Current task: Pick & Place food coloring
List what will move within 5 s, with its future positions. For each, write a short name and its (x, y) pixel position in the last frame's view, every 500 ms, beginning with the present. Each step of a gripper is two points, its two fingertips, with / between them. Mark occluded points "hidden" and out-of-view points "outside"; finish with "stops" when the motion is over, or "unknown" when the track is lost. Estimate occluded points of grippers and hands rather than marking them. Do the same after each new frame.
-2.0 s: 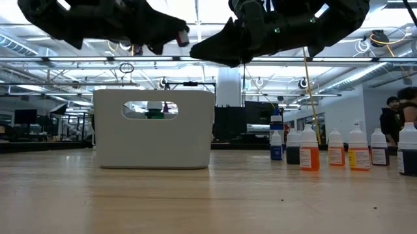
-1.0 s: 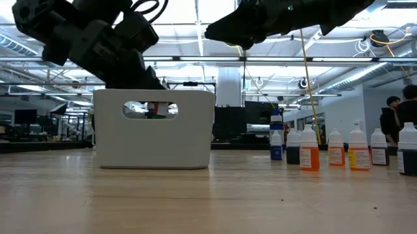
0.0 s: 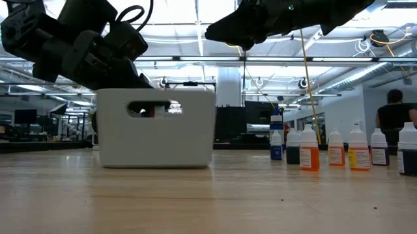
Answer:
small red food coloring bottle: (158, 109) (161, 91) hidden hidden hidden hidden hidden hidden hidden hidden hidden
robot's left gripper: (172, 102)/(169, 99) (174, 74)/(171, 70) (178, 66)/(175, 63) (187, 53)/(184, 49) (188, 46)/(185, 42) (181, 15)/outside (176, 12)/outside (178, 2)/outside outside outside outside
robot's right gripper: (205, 31)/(205, 34) (203, 48)/(203, 52) (178, 64)/(178, 70) (167, 62)/(169, 68) (167, 62)/(168, 64) (165, 55)/(165, 56) (188, 4)/(188, 7) outside outside stops

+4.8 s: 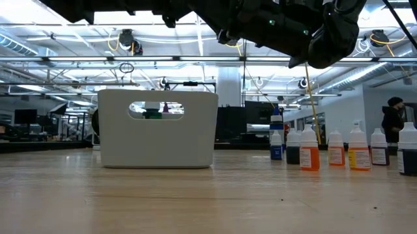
small red food coloring bottle: hidden (192, 10) hidden hidden hidden (185, 14) hidden hidden (187, 17) (185, 19) (178, 26)
robot's left gripper: outside (203, 8)/outside (201, 24)/(199, 14) (194, 26)/(192, 17) (194, 17)/(192, 6) (193, 13)/(190, 6) (195, 15)/(192, 6) (198, 25)/(197, 20) (198, 17)/(195, 9) (197, 15)/(195, 11) (186, 10)/(184, 6)
robot's right gripper: outside (181, 22)/(181, 24) (176, 27)/(176, 29) (176, 27)/(176, 29) (176, 27)/(176, 29) (176, 26)/(176, 27) (176, 26)/(176, 28) (177, 27)/(177, 29) (176, 26)/(176, 27) (176, 26)/(176, 28) (183, 55)/(182, 62)

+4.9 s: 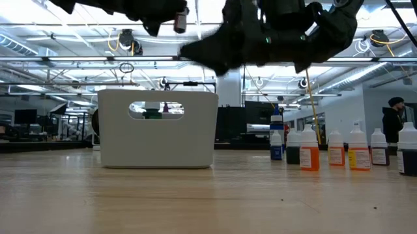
small red food coloring bottle: (180, 21) (168, 48) (158, 85) (171, 99) (178, 102) (177, 111) hidden hidden hidden hidden hidden
robot's left gripper: (190, 10)/(188, 6) (180, 36)/(178, 32) (174, 71)/(171, 67) (190, 89)/(187, 87) (199, 91)/(197, 88) (206, 96)/(204, 94) (209, 105)/(205, 102) (209, 108)/(204, 104) (212, 98)/(205, 90) (183, 26)/(174, 14) (150, 42)/(145, 36)
robot's right gripper: (179, 46)/(178, 52) (199, 42)/(198, 51) (205, 27)/(204, 36) (205, 29)/(204, 38) (206, 31)/(205, 39) (205, 31)/(204, 39) (205, 29)/(204, 37) (205, 29)/(204, 37) (205, 29)/(204, 37) (225, 45)/(222, 52) (298, 102)/(297, 104)

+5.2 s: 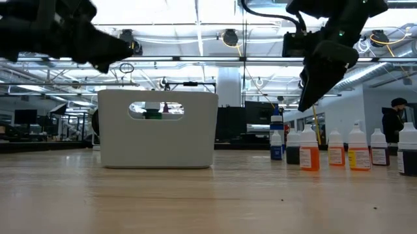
white plastic bin: (158, 129) (158, 129) (158, 129) (158, 129) (158, 129) (158, 129) (158, 129) (158, 129) (163, 129) (168, 129) (169, 129)
small purple food coloring bottle: (300, 145) (300, 145) (300, 145) hidden hidden hidden (228, 66) hidden hidden hidden hidden
small blue food coloring bottle: (276, 146) (276, 146) (276, 146) (276, 146) (276, 146) (268, 151) (262, 155) stops
robot's left gripper: (135, 51)/(131, 45) (122, 68)/(117, 62) stops
robot's right gripper: (300, 108)/(299, 109) (300, 129)/(297, 130) (298, 133)/(296, 134) (297, 141)/(295, 141) (296, 142)/(295, 142) (266, 108)/(266, 109) (223, 71)/(222, 73) (197, 110)/(196, 110) (192, 117)/(191, 117) (199, 136)/(198, 136) (201, 137)/(200, 137)

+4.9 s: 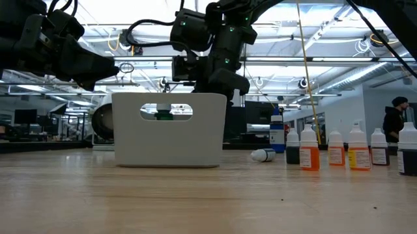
small blue food coloring bottle: (263, 155) (263, 155) (263, 155) (263, 155) (263, 155) (263, 155) (263, 155) (263, 155) (263, 155) (263, 155) (263, 135)
robot's right gripper: (201, 137)/(200, 137) (202, 137)/(199, 137) (206, 106)/(204, 107) (263, 122)/(256, 122) (262, 145)/(249, 143) (264, 158)/(250, 155) (257, 157)/(247, 154) (258, 157)/(248, 154) (259, 164)/(250, 161) (261, 164)/(255, 162) (264, 151)/(262, 151)

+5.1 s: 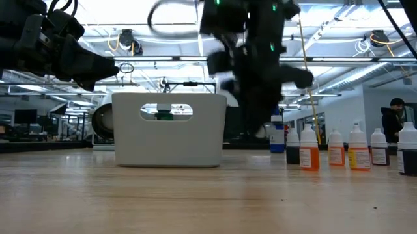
small blue food coloring bottle: (263, 131) (194, 45) hidden hidden hidden hidden hidden hidden hidden hidden hidden
small dark green food coloring bottle: (293, 147) (293, 147) (293, 147) (293, 147) (293, 147) (293, 147) (293, 147) (293, 147) (291, 147) (291, 147) (287, 138)
robot's right gripper: (255, 137)/(253, 137) (180, 35)/(179, 37) (160, 62)/(160, 62) (178, 65)/(177, 65) (267, 74)/(264, 77) (296, 113)/(288, 117) (294, 141)/(286, 141) (291, 141)/(284, 141) (297, 149)/(291, 148) (292, 146)/(287, 147) (292, 144)/(287, 145)

